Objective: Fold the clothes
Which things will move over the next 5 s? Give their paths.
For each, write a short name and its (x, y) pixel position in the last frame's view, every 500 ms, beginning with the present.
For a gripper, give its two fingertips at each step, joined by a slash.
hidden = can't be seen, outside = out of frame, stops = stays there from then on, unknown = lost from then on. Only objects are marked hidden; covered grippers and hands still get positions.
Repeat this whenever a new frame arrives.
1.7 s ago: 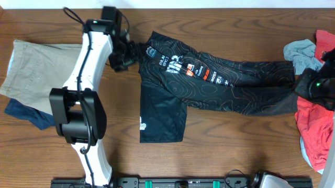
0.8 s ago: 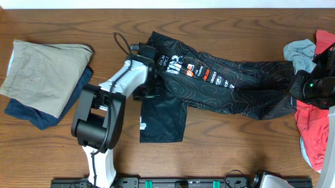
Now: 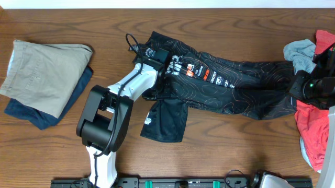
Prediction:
black printed jersey: (203, 87) (193, 86) (182, 84) (173, 92) (179, 84) (163, 45) (156, 25) (184, 48) (185, 66) (186, 84) (188, 78)
robot's left gripper: (165, 96)/(166, 96) (143, 85)/(144, 85) (114, 69)/(115, 69) (71, 62)/(72, 62) (101, 22)/(102, 22) outside outside (121, 75)/(122, 74) (127, 120)/(127, 120) (123, 131)/(124, 131) (125, 96)/(126, 96)
robot's right gripper: (292, 88)/(292, 88) (291, 87)/(291, 87) (298, 76)/(298, 76) outside (314, 39)/(314, 39) outside outside (303, 72)/(303, 72) (284, 111)/(284, 111) (293, 123)/(293, 123) (287, 98)/(287, 98)

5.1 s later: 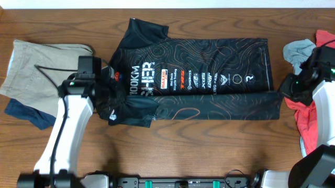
robot's left gripper: (126, 93)/(127, 92) (125, 76)/(133, 73) (123, 91)/(136, 86) (136, 99)/(148, 97) (144, 103)/(158, 104) (148, 116)/(161, 118) (153, 115)/(154, 115) (144, 60)/(158, 61) (126, 89)/(143, 90) (100, 99)/(115, 93) (100, 105)/(114, 97)
robot's right gripper: (286, 93)/(286, 93) (277, 75)/(280, 77) (267, 91)/(274, 94) (264, 101)/(271, 104) (263, 105)/(269, 108) (263, 105)/(269, 108) (263, 105)/(269, 108) (264, 105)/(269, 108) (263, 105)/(269, 108) (265, 106)/(272, 110) (268, 108)/(276, 112)

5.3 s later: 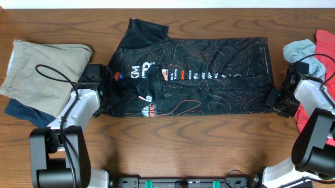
black printed jersey: (187, 75) (187, 75) (188, 75) (186, 85) (187, 96) stops
robot's left gripper: (101, 103)/(114, 95) (103, 105)/(115, 97) (105, 103)/(114, 97) (107, 121)/(110, 119) (105, 136)/(109, 134) (96, 108)/(115, 98) (110, 63)/(130, 57) (117, 45)/(135, 43) (131, 45)/(146, 44) (140, 48)/(140, 48) (139, 58)/(140, 58)
robot's right gripper: (270, 109)/(278, 113) (271, 110)/(279, 115) (274, 111)/(274, 111) (274, 121)/(274, 121) (274, 137)/(274, 137) (273, 99)/(284, 107) (263, 96)/(274, 102) (263, 95)/(274, 102) (264, 95)/(274, 101) (264, 94)/(275, 100) (264, 81)/(273, 86)

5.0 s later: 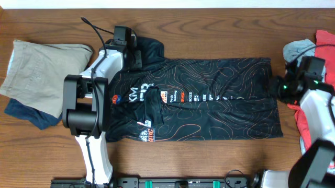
black printed jersey: (187, 97) (187, 98) (187, 98) (187, 100) (186, 105) (186, 115) (186, 118) stops
robot's left gripper: (139, 58)/(140, 58) (139, 64)/(139, 64) (139, 65)/(139, 65) (139, 65)/(139, 65) (130, 59)/(130, 59) (120, 88)/(121, 88) (121, 104)/(121, 104) (121, 122)/(123, 121) (120, 117)/(126, 116) (130, 104)/(138, 103) (130, 106)/(139, 105)
robot's right gripper: (264, 84)/(273, 89) (268, 55)/(275, 58) (263, 59)/(271, 62) (265, 61)/(265, 61) (272, 71)/(272, 71) (279, 95)/(279, 95) (284, 105)/(284, 105) (285, 110)/(286, 110) (280, 109)/(290, 113) (272, 111)/(287, 117) (267, 118)/(284, 121)

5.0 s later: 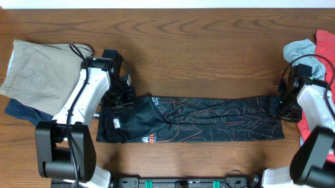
black printed jersey: (187, 120) (187, 120) (191, 119) (193, 119) (182, 119) (175, 120) (172, 120) (172, 120) (172, 119) (171, 119) (169, 122)
robot's right gripper: (268, 117)/(284, 120) (268, 122)/(283, 126) (272, 121)/(272, 121) (280, 111)/(280, 111) (242, 112)/(242, 112) (216, 112)/(216, 112) (201, 112)/(203, 112) (194, 119)/(197, 119) (191, 127)/(198, 125) (180, 129)/(193, 123) (192, 127)/(193, 127)

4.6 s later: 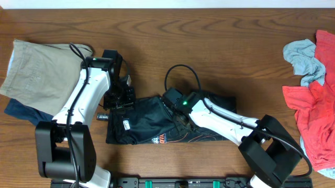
black printed jersey: (171, 119) (168, 123) (166, 126) (163, 129) (162, 129) (162, 129) (162, 129) (172, 123) (188, 116) (188, 116) (181, 116)
robot's left gripper: (130, 107)/(138, 105) (130, 107)/(138, 105) (130, 107)/(138, 105) (130, 107)/(138, 105) (130, 107)/(138, 105) (130, 107)/(138, 106) (130, 107)/(139, 106) (130, 107)/(139, 106) (126, 109)/(143, 106) (127, 117)/(144, 114) (129, 122)/(143, 119)
robot's right gripper: (182, 130)/(195, 124) (192, 128)/(192, 128) (184, 142)/(184, 142) (176, 145)/(176, 145) (177, 146)/(186, 142) (200, 126)/(225, 124) (214, 134)/(221, 134) (227, 116)/(227, 116) (233, 109)/(254, 112) (234, 113)/(257, 116) (234, 114)/(258, 117)

